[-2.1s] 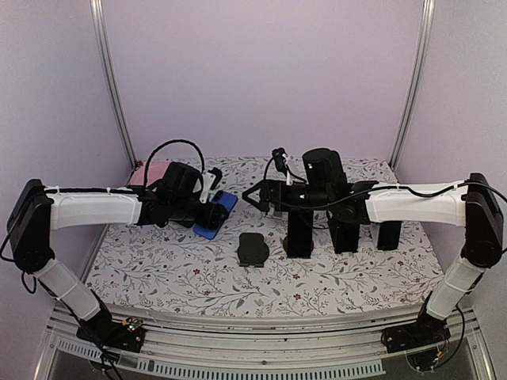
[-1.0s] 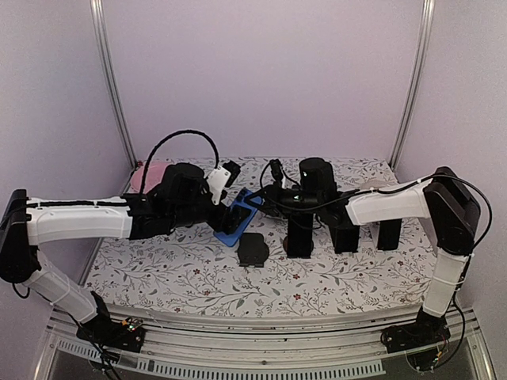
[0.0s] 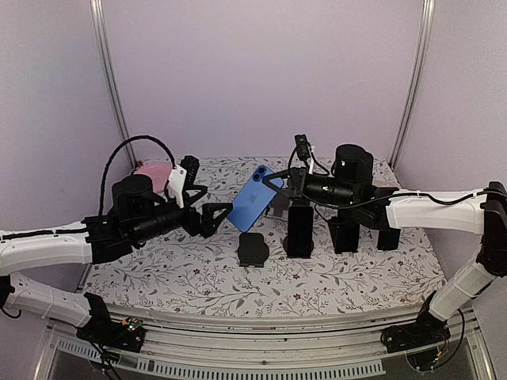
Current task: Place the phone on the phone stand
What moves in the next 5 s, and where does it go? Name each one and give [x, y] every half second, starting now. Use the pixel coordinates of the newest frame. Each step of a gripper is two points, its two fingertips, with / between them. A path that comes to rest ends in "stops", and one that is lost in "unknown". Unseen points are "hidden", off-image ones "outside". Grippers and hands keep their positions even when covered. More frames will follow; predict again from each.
blue phone: [254, 198] [257, 199] [258, 198] [256, 197] [253, 197] [253, 197] [241, 191] [239, 190] [236, 184] [252, 195] [254, 196]
robot's left gripper: [208, 190]/[232, 207] [212, 190]/[233, 208] [223, 199]/[231, 213] [235, 209]/[236, 216] [239, 215]/[239, 220] [242, 220]/[242, 221] [233, 213]/[233, 214] [230, 207]/[231, 209] [225, 196]/[227, 198] [239, 205]/[240, 206] [237, 206]/[241, 211]
robot's right gripper: [264, 181]/[265, 181] [264, 180]/[265, 180] [268, 177]/[268, 177] [264, 178]/[265, 177] [263, 177]/[263, 176] [263, 177]/[263, 176] [262, 172]/[269, 168] [261, 167]/[274, 173] [256, 167]/[269, 177] [256, 172]/[263, 180] [260, 181]/[261, 182]

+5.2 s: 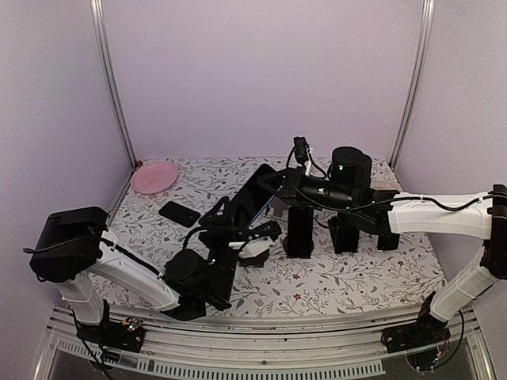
blue phone: [255, 196] [260, 192] [265, 191] [267, 202] [256, 218] [250, 234] [250, 240] stops
robot's left gripper: [227, 199]/[244, 220] [219, 199]/[242, 223] [217, 194]/[250, 221] [202, 197]/[230, 215] [205, 208]/[227, 218] [209, 215]/[228, 224] [211, 217]/[228, 225] stops
robot's right gripper: [259, 180]/[260, 182] [267, 177]/[268, 178] [274, 174]/[275, 175] [269, 186]/[271, 186] [251, 207]/[252, 205] [247, 226]/[248, 223] [246, 234]/[246, 231] [245, 236]/[246, 234] [244, 234]/[244, 232] [245, 234]/[245, 227] [244, 239]/[248, 220]

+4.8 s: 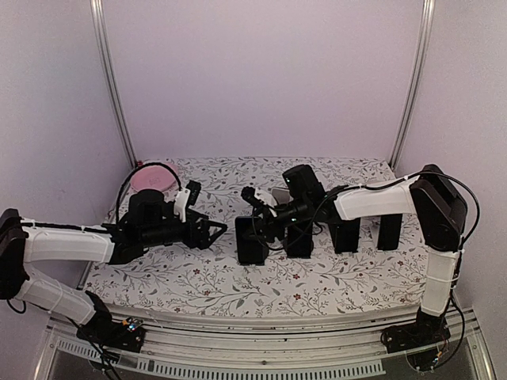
robot's left gripper: [208, 219]/[226, 227] [210, 220]/[227, 229] [210, 219]/[228, 227] [209, 216]/[228, 224] [206, 216]/[224, 224] [203, 212]/[223, 218] [225, 175]/[249, 177] [260, 185]/[286, 189] [267, 187]/[293, 193] [272, 193]/[292, 198] [270, 194]/[287, 198]
robot's right gripper: [245, 236]/[247, 224] [244, 241]/[250, 217] [245, 235]/[252, 211] [246, 223]/[257, 199] [255, 212]/[270, 188] [273, 189]/[296, 175] [298, 178]/[324, 173] [318, 181]/[342, 178] [321, 190]/[344, 188] stops

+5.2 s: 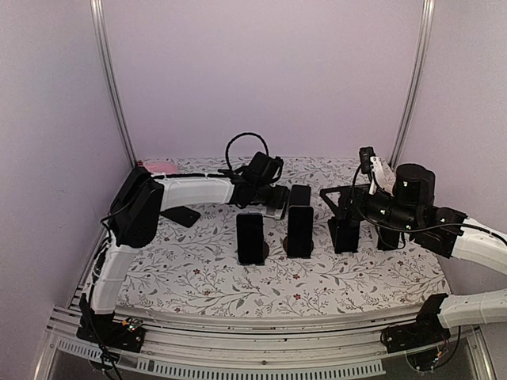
white phone stand: [276, 203] [259, 185] [227, 193] [208, 219] [204, 236] stops
robot's left gripper: [267, 192]/[284, 196] [250, 175]/[269, 179] [219, 182]/[238, 186] [198, 211]/[217, 214] [195, 226]/[214, 228] [198, 229]/[217, 231] [198, 229]/[217, 231] [196, 231]/[223, 233] [195, 225]/[224, 227] [192, 212]/[221, 212] [187, 202]/[216, 202]
robot's right gripper: [322, 192]/[345, 190] [322, 193]/[345, 191] [321, 193]/[343, 191] [321, 193]/[343, 192] [321, 193]/[343, 193] [321, 193]/[343, 193] [321, 193]/[342, 193] [319, 195]/[341, 195] [318, 195]/[341, 196] [306, 185]/[331, 186] [298, 174]/[324, 176]

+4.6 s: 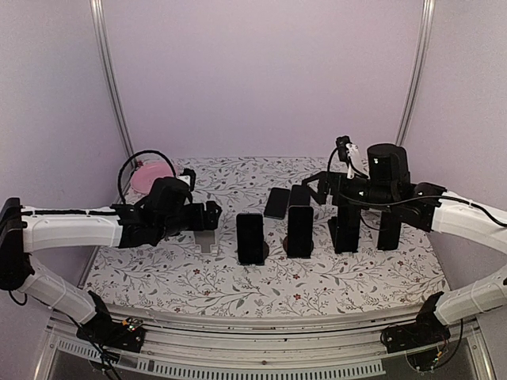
robot's left gripper: [191, 210]/[220, 210] [185, 201]/[214, 201] [180, 195]/[207, 194] [182, 194]/[207, 193] [180, 193]/[204, 192] [176, 194]/[201, 193] stops
robot's right gripper: [304, 183]/[329, 184] [297, 173]/[323, 175] [289, 170]/[315, 171] [283, 179]/[308, 180] [295, 183]/[319, 184] [289, 192]/[313, 192] [293, 197]/[318, 194] [295, 199]/[320, 197] [287, 203]/[312, 200] [297, 201]/[318, 199] [297, 201]/[318, 198]

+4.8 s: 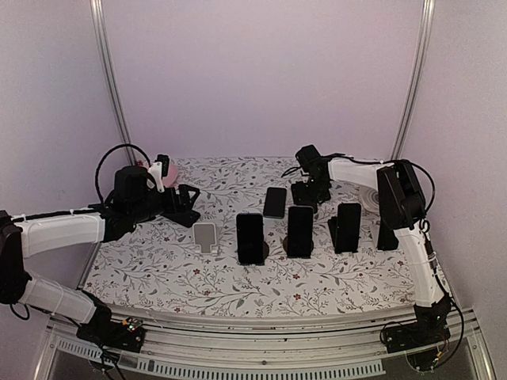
robot's left gripper: [175, 192]/[198, 191] [179, 194]/[201, 190] [182, 191]/[201, 185] [184, 192]/[203, 186] [185, 192]/[203, 185] [184, 193]/[202, 186] [184, 193]/[202, 186] [187, 197]/[204, 189] stops
robot's right gripper: [297, 201]/[318, 199] [296, 199]/[314, 197] [296, 198]/[314, 196] [293, 190]/[307, 189] [288, 191]/[312, 190] [288, 192]/[313, 190] [290, 200]/[315, 197] [292, 201]/[312, 198] stops

